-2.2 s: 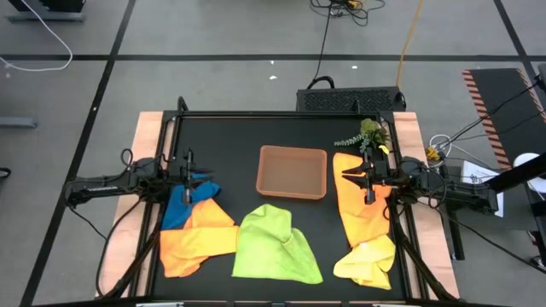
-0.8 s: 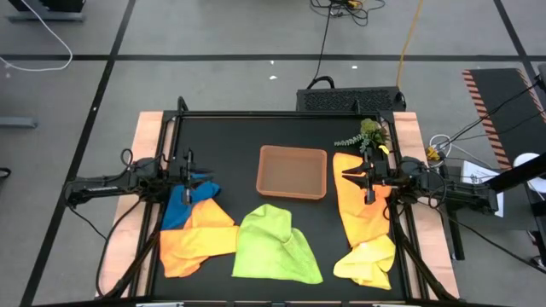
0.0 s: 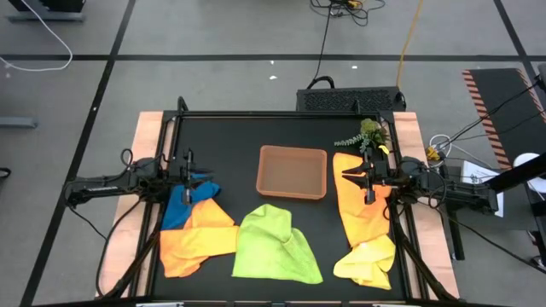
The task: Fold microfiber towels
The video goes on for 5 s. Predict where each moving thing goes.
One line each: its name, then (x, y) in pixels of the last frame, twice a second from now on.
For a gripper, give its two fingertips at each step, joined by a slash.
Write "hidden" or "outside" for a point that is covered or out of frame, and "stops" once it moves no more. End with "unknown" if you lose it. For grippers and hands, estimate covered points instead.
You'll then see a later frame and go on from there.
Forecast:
right gripper: (342, 171)/(342, 176) (342, 171)/(342, 176) (342, 171)/(342, 176) (346, 168)/(347, 172) (351, 164)/(351, 169) (350, 165)/(351, 171) (342, 174)/(343, 180) (334, 182)/(335, 188) (322, 200)/(323, 206) (309, 218)/(310, 224) (296, 236)/(298, 242)

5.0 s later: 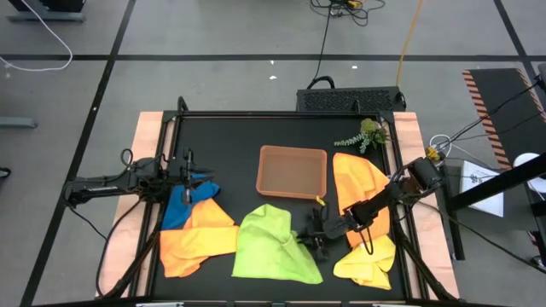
left gripper: (214, 171)/(214, 177) (214, 171)/(214, 177) (214, 171)/(214, 177) (214, 171)/(214, 177) (212, 169)/(212, 174) (212, 169)/(212, 175) (219, 176)/(218, 181) (219, 176)/(218, 181) (220, 174)/(218, 179) (224, 179)/(222, 185) (241, 190)/(239, 198)
right gripper: (296, 236)/(298, 242) (301, 229)/(302, 232) (311, 237)/(312, 240) (317, 248)/(317, 251) (313, 250)/(314, 253) (313, 250)/(314, 253) (314, 246)/(316, 254) (317, 235)/(317, 245) (317, 231)/(318, 242) stops

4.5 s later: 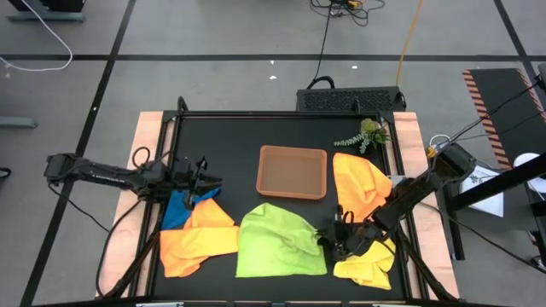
left gripper: (224, 179)/(222, 185) (241, 190)/(239, 198) (258, 202)/(256, 211) (261, 205)/(259, 215) (261, 207)/(258, 217) (260, 209)/(257, 219) (259, 210)/(257, 216) (258, 210)/(257, 214) (257, 210)/(256, 213) (252, 212)/(251, 214) (247, 216)/(246, 218)

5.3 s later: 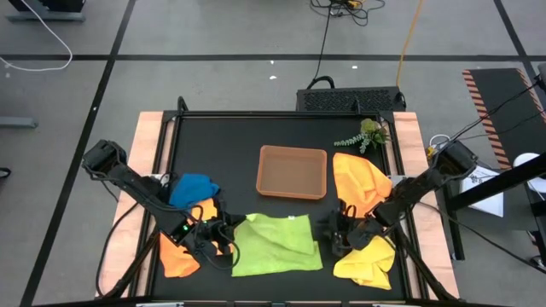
green microfiber towel: (275, 245) (275, 245) (275, 245) (276, 244) (277, 243) (279, 244) (283, 250) (283, 248) (280, 233) (279, 228) (277, 235)
left gripper: (247, 216)/(246, 218) (247, 217)/(247, 219) (247, 217)/(247, 219) (250, 217)/(250, 219) (254, 217)/(253, 220) (255, 220)/(255, 223) (249, 236)/(249, 238) (249, 230)/(249, 233) (254, 204)/(254, 207) (250, 207)/(250, 209) (243, 231)/(243, 233)
right gripper: (318, 221)/(322, 235) (307, 212)/(310, 224) (304, 211)/(304, 219) (308, 215)/(308, 221) (312, 219)/(312, 223) (318, 226)/(318, 229) (332, 243)/(333, 246) (335, 239)/(335, 242) (324, 211)/(324, 213) (322, 208)/(322, 211) (320, 231)/(320, 233)

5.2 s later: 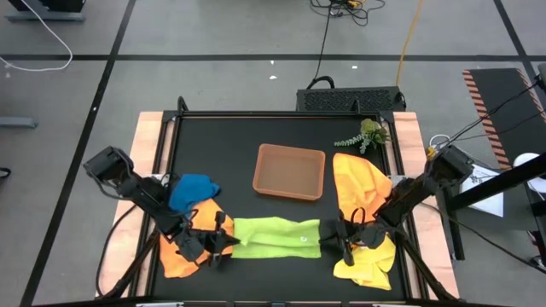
green microfiber towel: (276, 238) (276, 238) (276, 238) (277, 240) (278, 243) (278, 243) (277, 243) (276, 245) (270, 252) stops
left gripper: (241, 240)/(241, 242) (240, 247)/(238, 251) (242, 248)/(240, 254) (244, 246)/(243, 252) (240, 248)/(238, 254) (243, 245)/(243, 256) (247, 243)/(247, 257) (247, 242)/(248, 259) (236, 248)/(234, 263) (234, 250)/(230, 264) (236, 246)/(234, 260)
right gripper: (319, 240)/(319, 242) (320, 244)/(322, 249) (315, 245)/(319, 253) (309, 254)/(311, 263) (305, 265)/(307, 274) (301, 255)/(303, 265) (298, 246)/(299, 255) (297, 237)/(296, 246) (303, 231)/(301, 240) (304, 230)/(302, 238) (306, 225)/(306, 234)

